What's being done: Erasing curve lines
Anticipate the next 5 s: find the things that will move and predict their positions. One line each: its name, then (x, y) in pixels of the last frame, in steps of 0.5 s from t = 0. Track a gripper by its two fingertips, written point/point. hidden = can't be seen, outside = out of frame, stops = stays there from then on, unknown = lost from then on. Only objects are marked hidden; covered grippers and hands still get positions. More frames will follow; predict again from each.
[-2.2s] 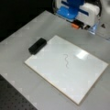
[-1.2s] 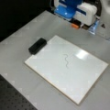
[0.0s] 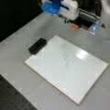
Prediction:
gripper: (54, 16)/(65, 22) (44, 21)/(55, 28) (37, 25)/(50, 32) (35, 26)/(46, 33) (33, 30)/(43, 37) (29, 32)/(40, 37) (29, 33)/(39, 38) (31, 36)/(41, 41) (32, 38)/(41, 43) (32, 38)/(41, 44) (33, 40)/(42, 45)

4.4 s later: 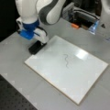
black whiteboard eraser: (38, 46) (38, 46) (38, 46) (38, 46) (38, 46) (38, 46) (38, 47) (39, 44) (44, 40) (52, 37) (61, 34)
gripper: (32, 38)/(41, 44) (33, 39)/(42, 45) (34, 41)/(43, 46) (34, 43)/(43, 48) (34, 43)/(43, 48) (36, 45)/(42, 49) (36, 45)/(42, 48) (38, 41)/(42, 45) (44, 37)/(48, 41) (54, 33)/(59, 37) (61, 30)/(66, 35)

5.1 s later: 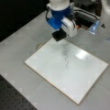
black whiteboard eraser: (62, 34) (65, 31) (66, 30) (65, 33) (66, 35) (67, 38) (68, 41) (67, 44) (67, 46) (67, 48) (66, 49)
gripper: (62, 30)/(67, 35) (66, 28)/(70, 33) (66, 27)/(68, 32) (65, 30)/(67, 36) (65, 33)/(67, 38) (67, 35)/(69, 41) (68, 38)/(70, 43) (67, 42)/(69, 47) (67, 43)/(69, 48) (66, 45)/(69, 50) (65, 47)/(67, 51)

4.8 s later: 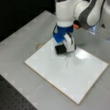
black whiteboard eraser: (65, 48) (66, 50) (67, 52) (68, 54) (67, 56) (66, 59) (69, 63) (71, 68) (72, 72) (71, 65) (66, 51)
gripper: (65, 46)/(68, 51) (65, 47)/(68, 52) (66, 48)/(68, 52) (68, 51)/(70, 56) (67, 53)/(70, 58) (66, 56)/(69, 61) (70, 61)/(73, 66) (71, 65)/(74, 70) (72, 70)/(76, 75) (70, 65)/(72, 71) (66, 46)/(69, 52)

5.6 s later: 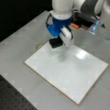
black whiteboard eraser: (60, 41) (52, 34) (46, 33) (40, 34) (37, 37) (37, 40) (37, 44) (38, 46) (40, 46) stops
gripper: (60, 38)/(63, 43) (52, 31)/(57, 36) (45, 30)/(51, 34) (39, 31)/(45, 34) (34, 35)/(39, 38) (33, 39)/(38, 43) (34, 42)/(40, 45) (37, 43)/(42, 47) (38, 44)/(43, 48) (36, 43)/(44, 48) (37, 33)/(45, 38)

